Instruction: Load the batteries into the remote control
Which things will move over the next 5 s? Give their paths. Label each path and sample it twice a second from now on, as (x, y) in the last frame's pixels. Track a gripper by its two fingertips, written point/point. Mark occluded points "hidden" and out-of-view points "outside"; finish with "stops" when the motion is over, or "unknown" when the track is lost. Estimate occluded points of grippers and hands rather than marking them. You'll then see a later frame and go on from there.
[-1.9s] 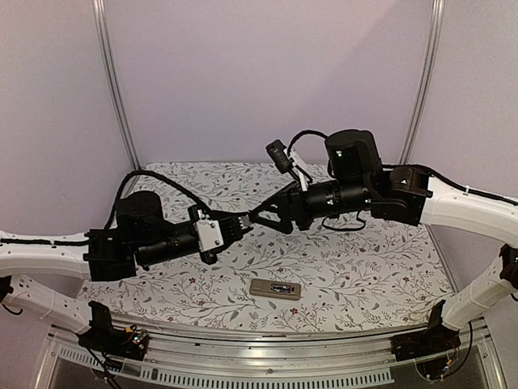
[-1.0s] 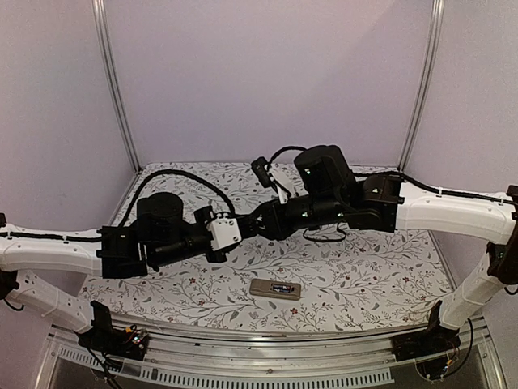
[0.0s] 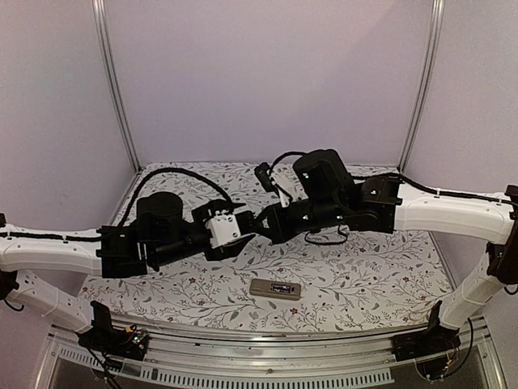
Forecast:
gray battery cover: hidden (274, 224) (276, 220) (274, 220) (273, 221) (273, 222) (276, 224) (277, 228) (277, 230) (277, 232) (276, 236)
robot's left gripper: (243, 205)/(252, 234) (240, 214)/(247, 242) (255, 224)/(258, 242) (260, 216)/(260, 225) (265, 222)/(265, 225) (267, 225)/(267, 225) (266, 226)/(266, 226) (266, 232)/(266, 233) (266, 233)/(266, 233) (265, 233)/(265, 233) (259, 225)/(266, 238)
robot's right gripper: (251, 227)/(252, 226) (279, 224)/(280, 224) (283, 220)/(283, 220) (282, 219)/(283, 219) (279, 220)/(279, 220) (279, 223)/(280, 217) (299, 229)/(311, 190) (275, 254)/(279, 217) (275, 238)/(277, 221) (275, 237)/(276, 224) (275, 241)/(276, 230)

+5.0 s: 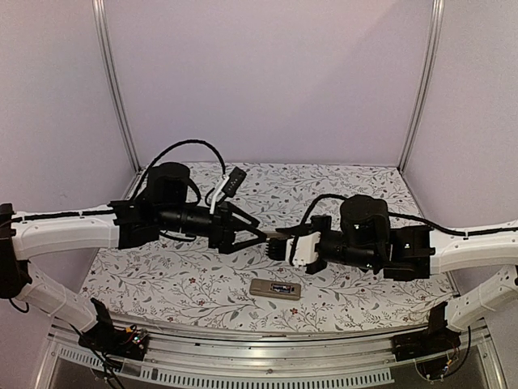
gray battery cover: (276, 236) (288, 259) (287, 278) (284, 288) stops
robot's left gripper: (257, 224)/(265, 238) (227, 221)/(241, 248) (224, 236)/(237, 263) (225, 238)/(237, 265) (225, 238)/(237, 265) (224, 238)/(237, 265) (226, 241)/(237, 269) (226, 241)/(237, 269) (227, 241)/(237, 270) (227, 245)/(236, 273) (233, 269)/(237, 297)
robot's right gripper: (276, 242)/(277, 231) (288, 273)/(288, 264) (285, 286)/(286, 279) (286, 289)/(287, 282) (284, 289)/(285, 282) (283, 290)/(284, 283) (282, 290)/(283, 284) (281, 291)/(283, 283) (278, 292)/(281, 279) (268, 278)/(273, 262) (296, 261)/(307, 259)

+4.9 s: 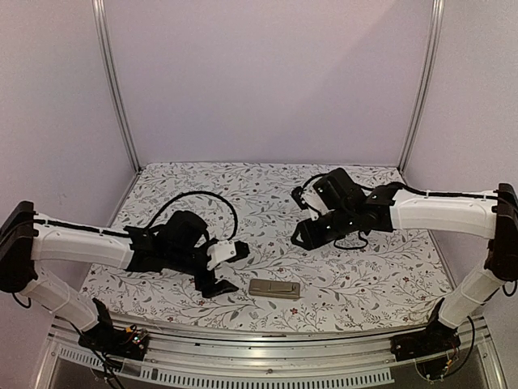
robot's left gripper: (232, 261)/(237, 290) (237, 278)/(239, 297) (243, 281)/(244, 297) (247, 285)/(248, 298) (247, 288)/(247, 301) stops
robot's right gripper: (291, 243)/(300, 239) (292, 281)/(301, 281) (292, 285)/(297, 285) (290, 286)/(292, 286) (288, 287)/(291, 287) (285, 284)/(293, 284) (283, 279)/(291, 279) (292, 285)/(297, 284) (291, 286)/(293, 286) stops

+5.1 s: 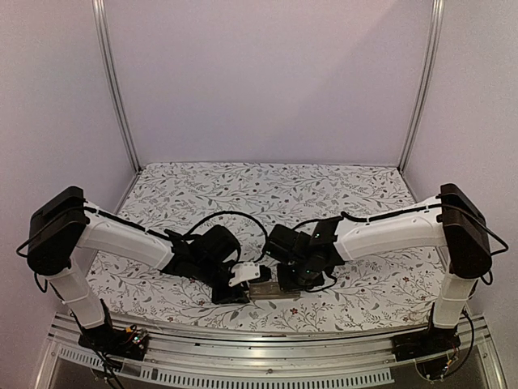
robot's left gripper: (247, 291)/(248, 303) (247, 292)/(248, 303) (248, 291)/(248, 303) (248, 291)/(249, 303) (248, 291)/(249, 302) (248, 290)/(249, 303) (244, 275)/(247, 296) (197, 203)/(217, 225) (198, 207)/(217, 230) stops
robot's right gripper: (289, 286)/(294, 285) (289, 285)/(297, 284) (286, 281)/(292, 279) (286, 280)/(287, 280) (287, 287)/(287, 287) (273, 276)/(290, 272) (281, 291)/(290, 265) (252, 302)/(255, 273) (255, 296)/(257, 282) (253, 294)/(256, 275) (243, 291)/(252, 271)

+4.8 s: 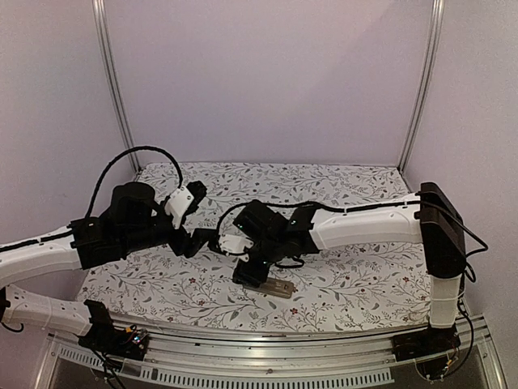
remote control: (269, 286) (269, 286) (269, 287) (270, 288) (271, 285) (270, 259) (266, 198) (263, 169) (260, 168) (257, 167) (243, 171)
gray battery cover: (278, 286) (278, 286) (278, 287) (279, 289) (279, 287) (276, 263) (270, 208) hidden hidden hidden hidden
robot's left gripper: (197, 209)/(216, 232) (187, 196)/(208, 219) (188, 197)/(208, 220) (189, 199)/(208, 223) (189, 200)/(209, 224) (191, 203)/(210, 226) (209, 188)/(230, 208) (238, 173)/(263, 193) (248, 168)/(265, 179) (254, 171)/(260, 175) (242, 174)/(249, 179)
robot's right gripper: (235, 283)/(243, 262) (244, 292)/(254, 273) (250, 290)/(258, 276) (251, 292)/(259, 276) (251, 290)/(259, 277) (246, 250)/(258, 239) (252, 167)/(270, 161) (248, 154)/(267, 150) (244, 151)/(264, 147) (242, 151)/(262, 148) (236, 158)/(274, 151)

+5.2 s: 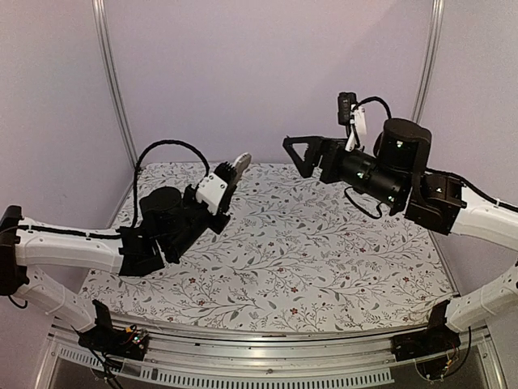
remote control: (232, 176) (247, 215) (252, 222) (257, 228) (259, 231) (264, 238) (273, 249) (279, 260) (276, 266) (272, 272) (271, 274)
robot's left gripper: (227, 182)/(234, 188) (241, 213)/(242, 219) (247, 219)/(247, 224) (250, 223)/(250, 228) (255, 228)/(255, 233) (255, 228)/(255, 233) (253, 221)/(252, 241) (227, 208)/(247, 244) (207, 209)/(230, 243) (196, 199)/(222, 230) (120, 169)/(153, 168)
robot's right gripper: (284, 143)/(314, 144) (274, 179)/(290, 188) (269, 196)/(284, 204) (272, 204)/(291, 193) (270, 250)/(272, 212) (269, 248)/(272, 228) (271, 245)/(274, 226) (285, 276)/(288, 260) (282, 284)/(282, 269) (282, 288)/(280, 257) (350, 189)/(375, 187)

